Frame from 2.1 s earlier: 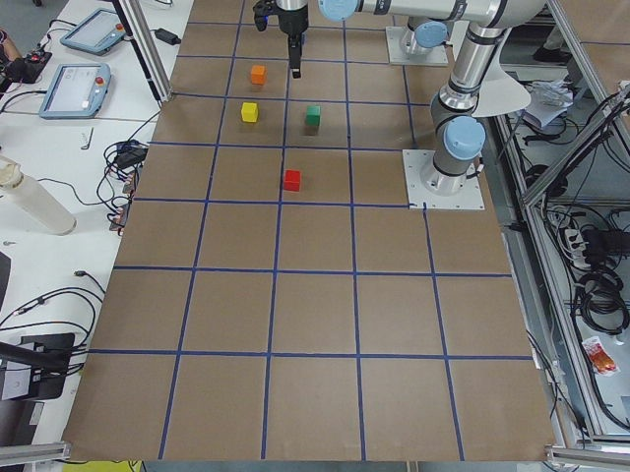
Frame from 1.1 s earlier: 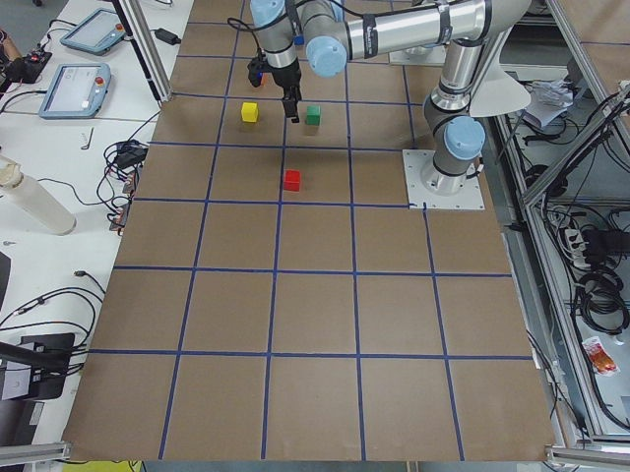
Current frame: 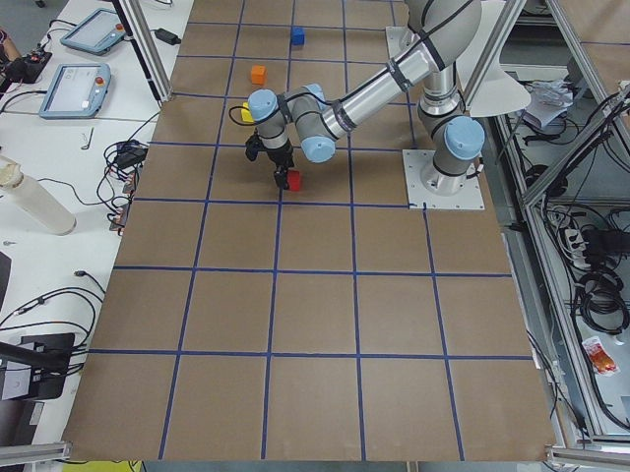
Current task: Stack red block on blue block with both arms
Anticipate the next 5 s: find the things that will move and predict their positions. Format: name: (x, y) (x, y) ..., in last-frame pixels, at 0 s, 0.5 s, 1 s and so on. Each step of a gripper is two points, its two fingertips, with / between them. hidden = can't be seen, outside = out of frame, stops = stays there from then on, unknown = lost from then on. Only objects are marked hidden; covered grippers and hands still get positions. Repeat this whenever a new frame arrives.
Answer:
red block: (292, 180) (289, 153) (285, 126) (282, 99) stops
robot's left gripper: (287, 189)/(292, 168) (289, 191)/(292, 177) (284, 168)/(286, 157) (280, 111)/(280, 101) (285, 99)/(285, 89) (284, 102)/(284, 91) (272, 93)/(275, 75) (271, 90)/(278, 69) (288, 71)/(295, 50) (297, 73)/(303, 52) (294, 76)/(300, 56)

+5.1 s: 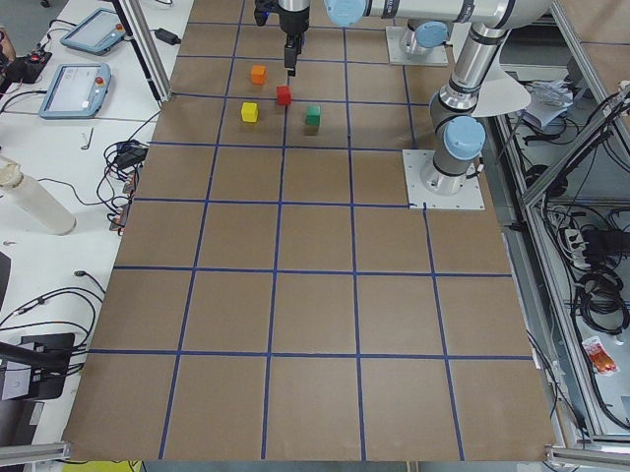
robot's right gripper: outside (309, 8)/outside (298, 27)/(299, 16) (293, 56)/(294, 44) (291, 79)/(290, 66) (289, 93)/(287, 80) (285, 99)/(283, 86) (286, 101)/(285, 90) (287, 94)/(286, 85) (282, 56)/(283, 48) (289, 22)/(290, 15)

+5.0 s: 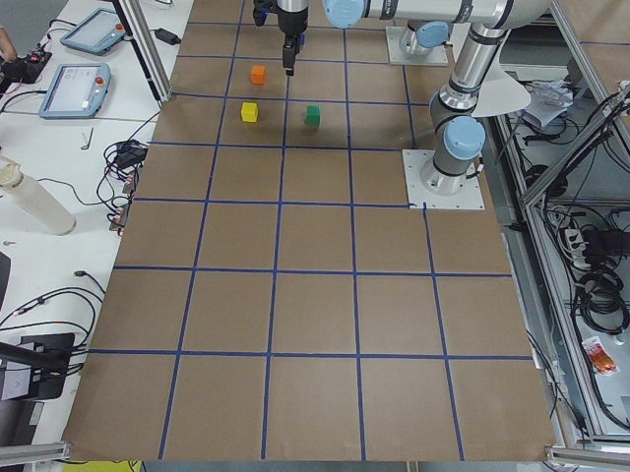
robot's right gripper: (287, 24)/(289, 16) (299, 14)/(299, 7) (300, 16)/(299, 8) (298, 20)/(297, 13) (298, 25)/(296, 18) (297, 27)/(295, 21) (298, 27)/(296, 21) (300, 31)/(298, 24) (299, 30)/(297, 23) (300, 27)/(297, 15) (301, 0)/outside

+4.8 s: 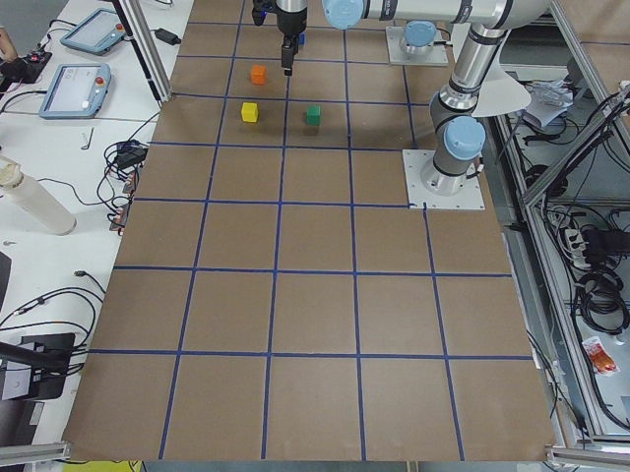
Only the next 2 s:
robot's right gripper: (300, 12)/(298, 1) outside outside outside outside

